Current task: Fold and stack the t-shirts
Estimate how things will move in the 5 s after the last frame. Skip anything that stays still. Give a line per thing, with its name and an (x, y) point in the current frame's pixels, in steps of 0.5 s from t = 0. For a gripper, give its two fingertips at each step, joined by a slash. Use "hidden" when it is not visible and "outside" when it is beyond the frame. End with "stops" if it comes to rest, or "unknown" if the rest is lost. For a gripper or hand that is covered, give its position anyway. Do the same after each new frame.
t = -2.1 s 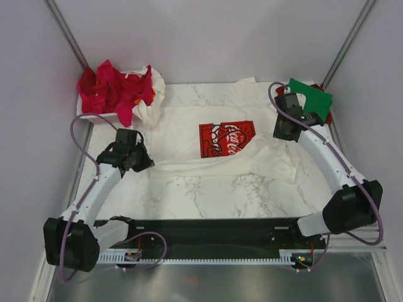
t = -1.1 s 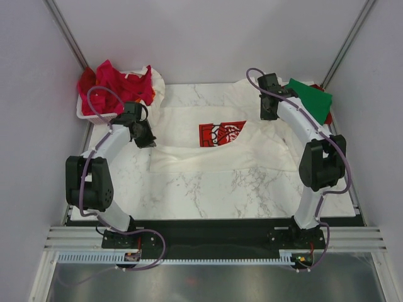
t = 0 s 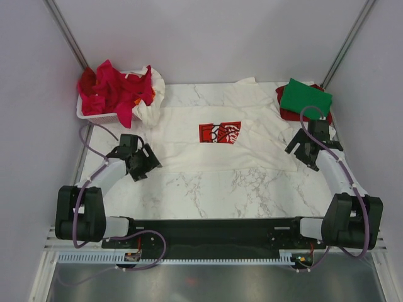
white Coca-Cola t-shirt: (225, 130) (225, 130) (225, 130) (226, 130) (226, 134) (227, 142) (228, 146) stops
robot's left gripper: (146, 175)/(160, 166) (150, 171)/(159, 163) (156, 167)/(156, 167) (156, 166)/(156, 166) (151, 171)/(151, 171) (151, 181)/(156, 176) (149, 178)/(164, 167) (142, 171)/(160, 164) stops
robot's right gripper: (289, 153)/(307, 165) (282, 160)/(298, 173) (290, 164)/(299, 172) (296, 165)/(296, 165) (305, 161)/(305, 161) (303, 165)/(313, 176) (280, 143)/(296, 153) (247, 137)/(258, 137) (249, 144)/(259, 143) (255, 148)/(255, 148) (262, 126)/(264, 125)

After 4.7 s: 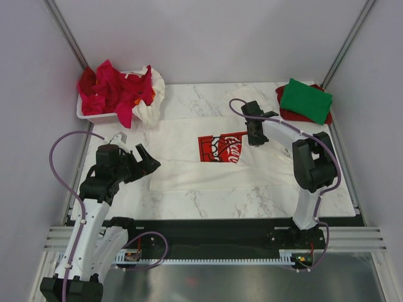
white Coca-Cola t-shirt: (228, 146) (228, 146) (228, 146) (228, 147) (230, 153) (232, 157) stops
robot's left gripper: (141, 171)/(159, 163) (141, 171)/(158, 163) (141, 172)/(158, 163) (165, 177)/(182, 171) (164, 183)/(180, 176) (162, 201)/(177, 193) (155, 166)/(175, 166) (140, 168)/(160, 167) (136, 167)/(156, 164) (134, 167)/(155, 163) (143, 156)/(164, 152)
robot's right gripper: (258, 145)/(258, 145) (261, 125)/(277, 123) (261, 130)/(280, 132) (247, 163)/(262, 167) (249, 164)/(264, 171) (254, 177)/(271, 187) (252, 100)/(273, 107) (258, 94)/(275, 98) (255, 99)/(272, 103) (261, 99)/(263, 100) (263, 98)/(263, 98)

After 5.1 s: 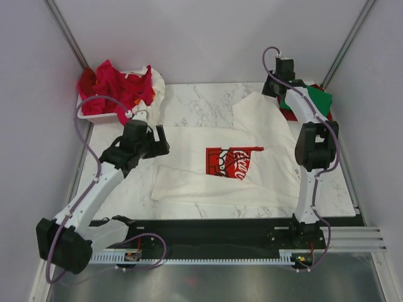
white Coca-Cola t-shirt: (234, 159) (234, 162) (234, 163) (234, 163) (233, 163) (233, 162) (234, 174) (233, 177) (233, 177) (233, 177) (229, 174)
robot's left gripper: (148, 150)/(168, 146) (158, 131)/(175, 127) (158, 130)/(173, 125) (159, 129)/(171, 125) (166, 127)/(166, 127) (163, 120)/(163, 120) (158, 139)/(158, 139) (156, 147)/(156, 147) (135, 145)/(157, 142) (159, 155)/(179, 155) (169, 167)/(188, 166)
robot's right gripper: (264, 92)/(264, 92) (252, 103)/(252, 103) (258, 105)/(258, 105) (258, 110)/(258, 110) (259, 111)/(259, 111) (274, 111)/(274, 111) (287, 137)/(287, 137) (296, 154)/(296, 154) (303, 155)/(319, 168) (268, 162)/(284, 172) (256, 152)/(272, 161)

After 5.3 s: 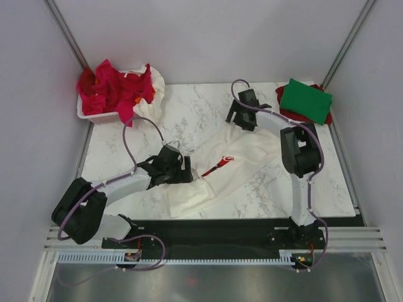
white Coca-Cola t-shirt: (220, 166) (215, 159) (213, 157) (213, 157) (213, 157) (213, 156) (213, 156) (213, 156) (216, 146) (217, 141) (218, 140)
robot's left gripper: (174, 180)/(192, 179) (195, 201)/(213, 199) (197, 178)/(217, 179) (173, 173)/(194, 177) (165, 176)/(186, 180) (164, 179)/(186, 183) (166, 178)/(188, 182) (159, 163)/(181, 167) (152, 170)/(173, 172) (161, 169)/(181, 169) (178, 186)/(195, 183)
robot's right gripper: (228, 122)/(243, 128) (196, 104)/(210, 106) (227, 89)/(244, 91) (237, 109)/(249, 112) (238, 110)/(242, 111) (247, 111)/(247, 111) (251, 110)/(259, 112) (246, 133)/(259, 137) (241, 118)/(241, 118) (235, 113)/(249, 114) (244, 153)/(260, 155)

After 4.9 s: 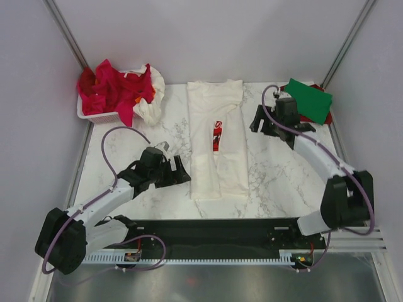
white Coca-Cola t-shirt: (218, 140) (218, 140) (218, 140) (218, 141) (218, 140) (218, 128) (218, 124) stops
robot's left gripper: (173, 182)/(190, 178) (188, 192)/(201, 190) (193, 193)/(203, 191) (197, 195)/(197, 195) (198, 189)/(198, 189) (195, 159)/(195, 159) (198, 134)/(198, 134) (199, 127)/(199, 127) (179, 117)/(196, 113) (193, 153)/(206, 151) (193, 160)/(204, 157)
robot's right gripper: (250, 127)/(267, 131) (246, 184)/(258, 187) (242, 192)/(251, 195) (248, 195)/(248, 195) (248, 184)/(248, 184) (244, 149)/(244, 149) (244, 129)/(244, 129) (242, 123)/(242, 123) (245, 110)/(260, 115) (238, 145)/(241, 146) (240, 157)/(243, 158)

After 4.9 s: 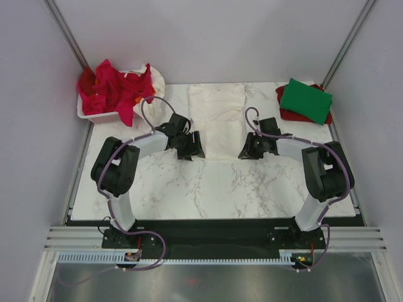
white Coca-Cola t-shirt: (218, 122) (219, 124) (219, 124) (222, 129) (224, 133) (226, 137) (226, 137) (226, 138) (226, 139) (227, 139) (224, 144)
robot's left gripper: (193, 160)/(204, 157) (191, 156)/(200, 155) (203, 162)/(210, 161) (192, 171)/(199, 170) (182, 174)/(196, 172) (196, 178)/(206, 176) (205, 177)/(205, 177) (200, 177)/(200, 177) (200, 177)/(200, 177) (200, 177)/(200, 177) (194, 176)/(194, 176)
robot's right gripper: (240, 157)/(243, 158) (241, 157)/(249, 159) (240, 153)/(248, 155) (242, 164)/(249, 165) (245, 167)/(262, 169) (250, 172)/(268, 176) (250, 176)/(267, 180) (246, 173)/(256, 177) (249, 177)/(255, 179) (252, 179)/(253, 179) (252, 184)/(252, 184)

